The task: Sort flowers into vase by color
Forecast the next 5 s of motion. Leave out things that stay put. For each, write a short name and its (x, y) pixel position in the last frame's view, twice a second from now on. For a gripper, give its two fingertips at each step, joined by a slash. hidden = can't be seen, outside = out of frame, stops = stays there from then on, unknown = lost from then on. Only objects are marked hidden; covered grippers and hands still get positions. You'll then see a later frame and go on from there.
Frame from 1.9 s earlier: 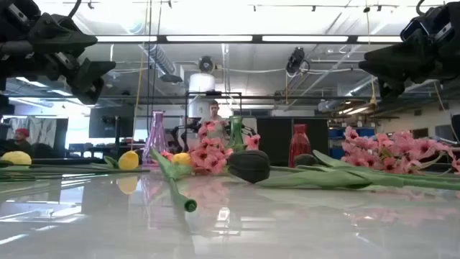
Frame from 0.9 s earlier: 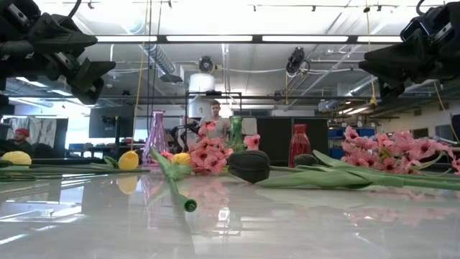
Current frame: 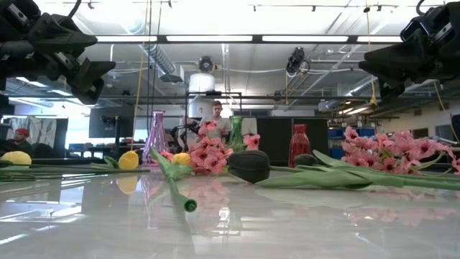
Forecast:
robot's left gripper: (112, 66)/(94, 43) (112, 66)/(94, 43) (112, 66)/(94, 43) (112, 66)/(94, 43) (112, 66)/(94, 43) (113, 68)/(96, 43) (111, 71)/(101, 41) (109, 65)/(106, 35) (103, 39)/(101, 11) (119, 20)/(111, 2) (131, 43)/(121, 40)

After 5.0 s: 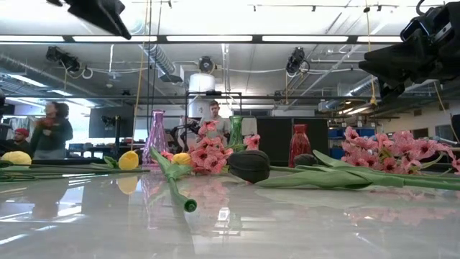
robot's left gripper: (131, 43)/(121, 40) (106, 65)/(97, 64) (46, 70)/(63, 60) (25, 63)/(48, 54) (18, 71)/(50, 66) (26, 96)/(60, 95) (1, 116)/(42, 114) outside/(17, 149) outside/(0, 175) outside outside

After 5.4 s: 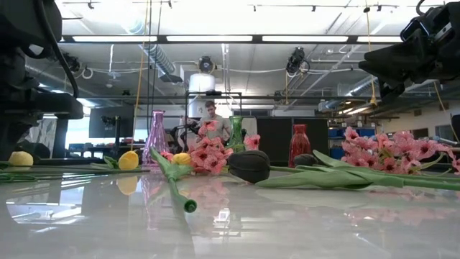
yellow tulip: (16, 160) (29, 157) (42, 153) (68, 127) (97, 95) (125, 65) (147, 47) (166, 33) (167, 41) (169, 50) (170, 50)
robot's left gripper: outside (3, 175)/(8, 174) (46, 160)/(50, 159) (88, 133)/(92, 132) (124, 85)/(126, 84) (147, 53)/(149, 52) (163, 30)/(164, 29) (172, 16)/(174, 16) (179, 25)/(180, 24) (175, 35)/(176, 35) (177, 32)/(178, 31)

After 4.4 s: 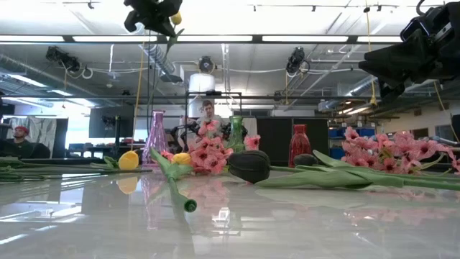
yellow tulip: (169, 50) (170, 50) (171, 50) (171, 51) (171, 53) (170, 54) (169, 52) (167, 50) (167, 57) (165, 71) (164, 84)
robot's left gripper: (174, 37)/(176, 36) (177, 32)/(178, 31) (176, 34)/(177, 34) (178, 38)/(179, 38) (176, 41)/(178, 41) (176, 43)/(177, 42) (174, 38)/(175, 38) (172, 35)/(173, 35) (176, 50)/(178, 50) (176, 62)/(177, 61) (166, 73)/(169, 72)

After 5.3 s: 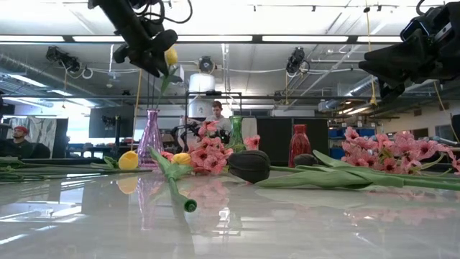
yellow tulip: (175, 175) (175, 175) (175, 175) (175, 175) (175, 175) (175, 175) (175, 175) (175, 175) (187, 178) (203, 183) (219, 187)
robot's left gripper: (159, 77)/(168, 76) (144, 82)/(154, 81) (112, 85)/(119, 85) (79, 85)/(77, 83) (56, 66)/(57, 50) (111, 39)/(128, 17) (160, 98)/(189, 82) (163, 148)/(196, 135) (156, 160)/(189, 151) (153, 165)/(186, 162) (155, 178)/(188, 175)

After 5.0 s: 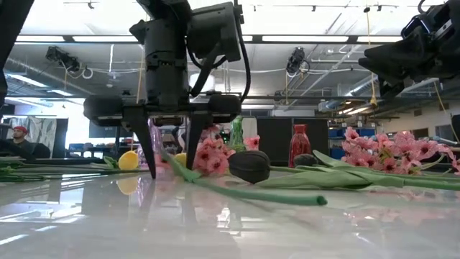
yellow tulip: (219, 187) (211, 182) (204, 165) (181, 99) (169, 70) (170, 45) (164, 36) (158, 26) (157, 25) (156, 28) (154, 32)
robot's left gripper: (155, 178)/(188, 175) (166, 177)/(181, 176) (178, 176)/(180, 176) (176, 138)/(177, 137) (180, 89)/(181, 88) (189, 51)/(189, 50) (180, 31)/(180, 30) (169, 1)/(169, 0) outside (156, 2)/(157, 2) (154, 10)/(154, 10)

